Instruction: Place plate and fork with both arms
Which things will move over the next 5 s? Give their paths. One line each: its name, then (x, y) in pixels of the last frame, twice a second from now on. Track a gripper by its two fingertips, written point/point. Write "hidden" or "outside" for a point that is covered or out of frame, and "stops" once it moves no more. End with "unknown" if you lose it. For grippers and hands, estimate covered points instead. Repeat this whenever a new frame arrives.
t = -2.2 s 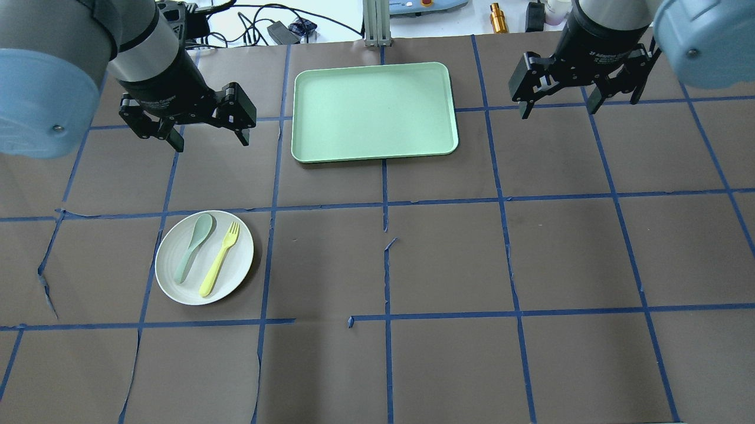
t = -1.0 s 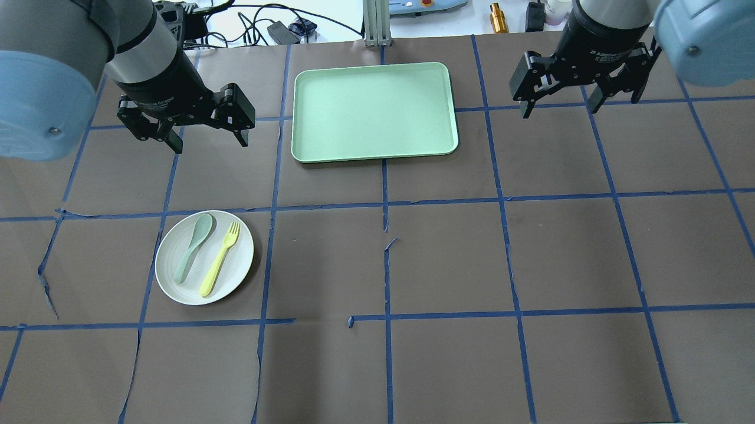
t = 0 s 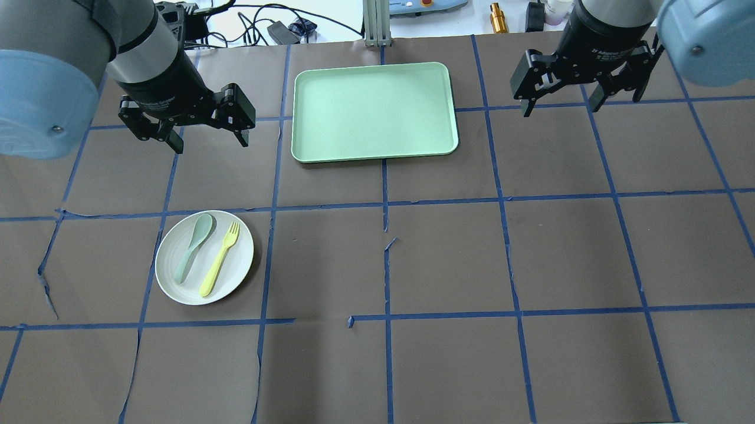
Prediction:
white round plate: (204, 257) (204, 257) (204, 257) (204, 257) (204, 257) (204, 257) (204, 256) (206, 249) (218, 214) (256, 153) (310, 110)
yellow plastic fork: (219, 259) (219, 259) (219, 259) (219, 259) (219, 259) (219, 259) (219, 258) (220, 249) (233, 214) (270, 154) (322, 111)
pale green spoon: (195, 245) (195, 245) (195, 245) (195, 245) (195, 245) (195, 245) (193, 246) (194, 239) (210, 204) (244, 148) (297, 106)
robot's left gripper: (184, 149)/(244, 141) (185, 149)/(244, 142) (179, 161)/(236, 154) (138, 206)/(185, 201) (127, 243)/(165, 241) (141, 255)/(170, 252) (153, 259)/(170, 257) (162, 255)/(164, 255) (171, 219)/(172, 218) (206, 165)/(208, 165) (268, 119)/(269, 118)

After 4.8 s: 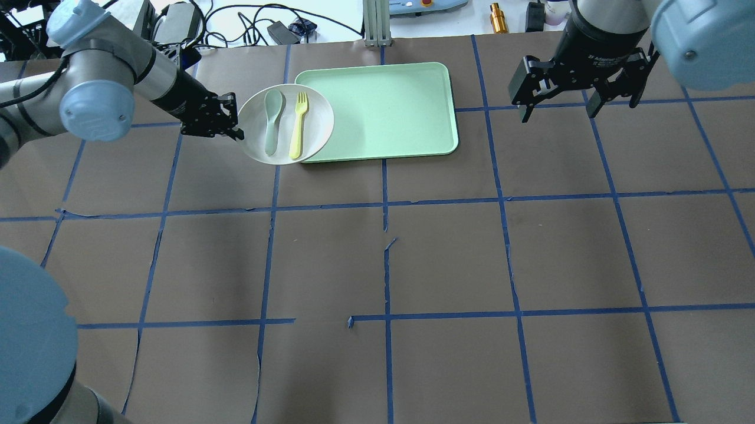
white round plate: (285, 124) (343, 92) (355, 94) (364, 99) (370, 102) stops
yellow plastic fork: (298, 125) (352, 94) (365, 95) (373, 100) (380, 104) stops
pale green spoon: (272, 119) (330, 88) (342, 89) (351, 94) (357, 98) stops
robot's left gripper: (239, 137)/(241, 136) (299, 103)/(301, 102) (325, 105)/(326, 105) (329, 109)/(332, 107) (289, 109)/(320, 99) (241, 126)/(287, 116) (213, 152)/(266, 143) (198, 155)/(254, 147) stops
robot's right gripper: (526, 117)/(588, 113) (525, 118)/(587, 114) (525, 118)/(587, 114) (525, 118)/(587, 114) (525, 118)/(587, 114) (525, 118)/(587, 114) (525, 119)/(586, 115) (521, 116)/(582, 112) (440, 111)/(492, 105) (376, 90)/(419, 92) (362, 95)/(400, 99)

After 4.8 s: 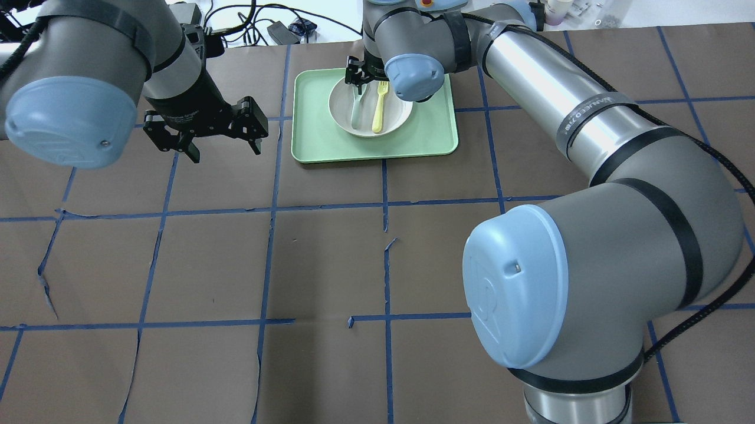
yellow plastic fork: (380, 104) (380, 104) (379, 104) (378, 104) (381, 103) (400, 98) (422, 92) (424, 101) stops
robot's right gripper: (365, 90)/(404, 94) (363, 101)/(398, 105) (370, 111)/(393, 114) (371, 115)/(391, 116) (378, 115)/(387, 116) (386, 106)/(396, 106) (419, 104)/(429, 104) (420, 117)/(436, 116) (430, 94)/(470, 91) (476, 110)/(530, 109) (495, 147)/(555, 146)

